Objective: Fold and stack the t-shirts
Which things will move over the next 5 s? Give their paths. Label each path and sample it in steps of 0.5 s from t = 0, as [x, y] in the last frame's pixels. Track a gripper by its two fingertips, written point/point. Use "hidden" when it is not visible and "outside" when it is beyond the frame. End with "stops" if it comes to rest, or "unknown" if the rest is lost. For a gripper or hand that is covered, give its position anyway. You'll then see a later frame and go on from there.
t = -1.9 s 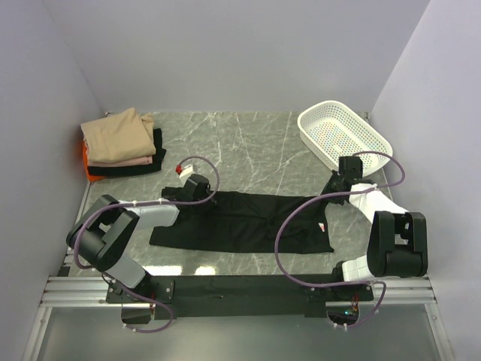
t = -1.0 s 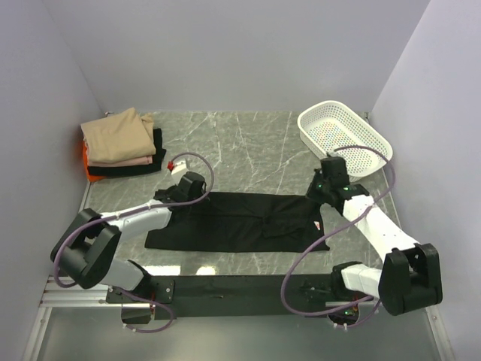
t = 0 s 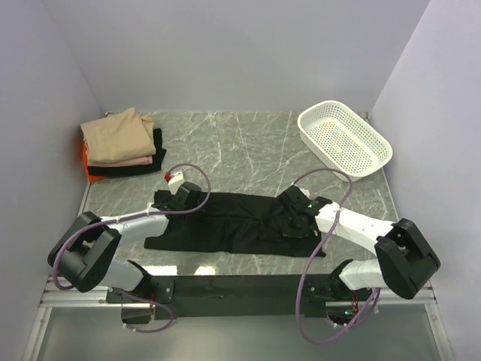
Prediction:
black t-shirt: [236, 223] [235, 225] [234, 225] [233, 219] [233, 214] [233, 212] [232, 211] [234, 210] [238, 207] [243, 198] [244, 193]
robot's left gripper: [195, 209]/[200, 207] [193, 209]/[198, 207] [194, 209]/[199, 207] [192, 212]/[197, 210] [195, 226]/[200, 223] [205, 226]/[210, 224] [198, 235]/[203, 233] [202, 243]/[207, 241] [215, 245]/[221, 243] [229, 238]/[234, 236] [245, 233]/[250, 232]
robot's right gripper: [287, 236]/[287, 236] [283, 235]/[283, 235] [295, 224]/[295, 224] [288, 207]/[288, 207] [276, 173]/[276, 173] [267, 151]/[267, 151] [266, 175]/[268, 175] [266, 184]/[268, 184] [262, 171]/[264, 171] [260, 158]/[262, 158] [258, 150]/[261, 150]

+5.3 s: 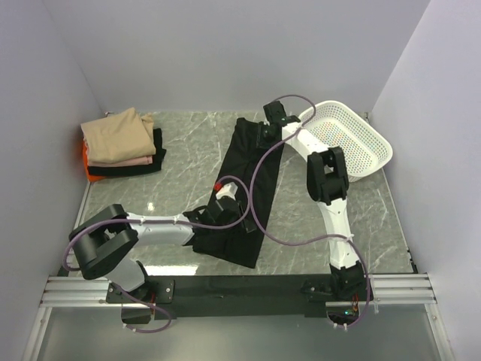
robot's left gripper: [250, 228]/[255, 227] [221, 220]/[227, 219] [198, 237]/[206, 235] [186, 241]/[206, 236] [186, 244]/[204, 240] [189, 247]/[202, 244] [196, 248]/[199, 247] [204, 253]/[204, 253] [217, 266]/[217, 266] [228, 257]/[228, 257] [225, 231]/[225, 231]
robot's right gripper: [256, 150]/[261, 151] [265, 149]/[276, 150] [256, 223]/[269, 222] [244, 251]/[256, 250] [246, 263]/[259, 263] [246, 265]/[258, 265] [244, 265]/[255, 265] [256, 265]/[256, 265] [276, 269]/[276, 269] [266, 258]/[266, 258] [267, 233]/[267, 233]

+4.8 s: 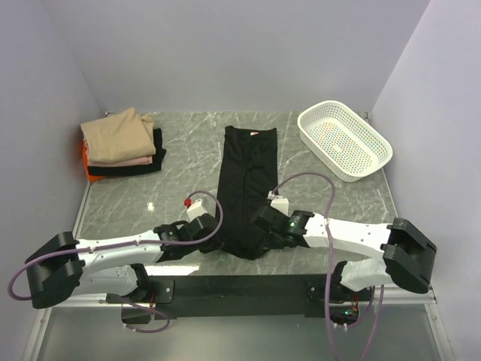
black t-shirt: [247, 193] [247, 184] [248, 176] [249, 172] [249, 169] [249, 169] [249, 169] [249, 171] [249, 175] [249, 178] [249, 181]
robot's left gripper: [224, 241]/[224, 241] [221, 210]/[221, 210] [221, 186]/[221, 186] [226, 169]/[226, 169] [224, 165]/[224, 165] [213, 164]/[230, 159] [228, 188]/[247, 187] [237, 204]/[256, 204] [241, 213]/[260, 213] [239, 218]/[257, 218] [239, 223]/[257, 223]
robot's right gripper: [268, 243]/[268, 243] [266, 214]/[266, 214] [269, 189]/[269, 189] [274, 179]/[274, 179] [274, 173]/[274, 173] [274, 168]/[285, 169] [266, 177]/[277, 178] [258, 180]/[269, 181] [240, 183]/[250, 182] [236, 185]/[246, 184] [254, 162]/[264, 162]

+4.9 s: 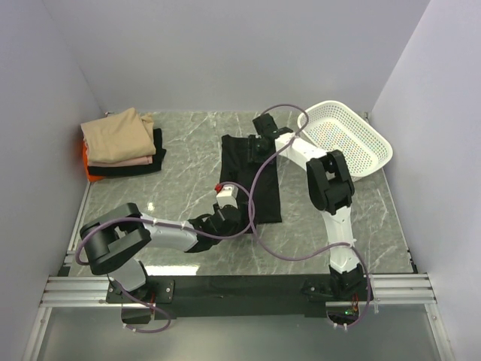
black t-shirt: [249, 180] [249, 182] [249, 183] [249, 183] [249, 183] [248, 184] [249, 192] [250, 204] [252, 216] [252, 221] [253, 221]
robot's left gripper: [239, 221]/[257, 221] [238, 211]/[259, 212] [213, 219]/[234, 218] [212, 225]/[232, 223] [215, 225]/[232, 223] [223, 226]/[224, 226] [220, 231]/[220, 231] [218, 239]/[218, 239] [220, 258]/[220, 258] [228, 264]/[228, 264] [223, 244]/[223, 244]
robot's right gripper: [249, 164]/[258, 165] [266, 162]/[277, 163] [274, 205]/[286, 206] [274, 220]/[286, 222] [272, 221]/[280, 222] [276, 227]/[276, 227] [275, 231]/[275, 231] [277, 238]/[277, 238] [282, 256]/[282, 256] [282, 260]/[282, 260] [285, 242]/[285, 242]

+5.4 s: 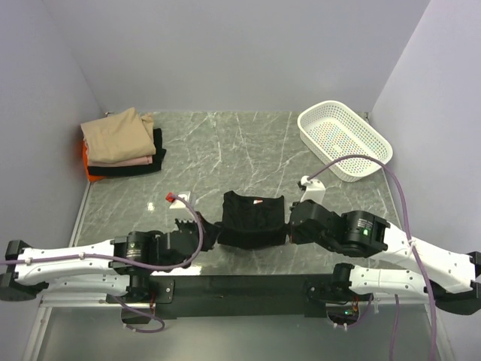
black t-shirt: [253, 221] [254, 221] [254, 220] [253, 216] [252, 211] [252, 207] [252, 206] [252, 206] [252, 206] [247, 202] [237, 195]
robot's left gripper: [221, 228]/[221, 228] [227, 208]/[227, 208] [228, 203]/[228, 203] [229, 195]/[229, 195] [228, 192]/[228, 192] [217, 179]/[232, 178] [208, 189]/[231, 187] [211, 205]/[231, 203] [218, 209]/[236, 206] [230, 208]/[245, 205] [235, 204]/[236, 204]
robot's right gripper: [286, 228]/[286, 228] [288, 208]/[288, 208] [285, 199]/[285, 199] [283, 196]/[283, 196] [280, 193]/[280, 193] [276, 173]/[285, 173] [267, 187]/[278, 186] [264, 212]/[274, 211] stops

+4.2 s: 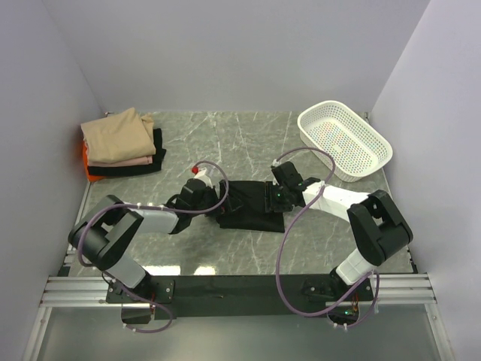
black t-shirt: [252, 206] [242, 199] [233, 191] [213, 175] [178, 143] [148, 124] [134, 119] [125, 122] [120, 128] [116, 130] [120, 130]
robot's left gripper: [225, 208]/[242, 204] [233, 208]/[237, 207] [228, 199]/[229, 199] [197, 166]/[198, 166] [173, 128]/[173, 128] [141, 108]/[141, 108] [121, 108]/[121, 108] [105, 116]/[105, 116] [99, 132]/[99, 132] [98, 143]/[98, 143] [88, 146]/[111, 138]
robot's right gripper: [263, 211]/[274, 211] [264, 212]/[274, 212] [265, 207]/[277, 206] [269, 170]/[282, 170] [270, 167]/[281, 167] [269, 169]/[280, 169] stops

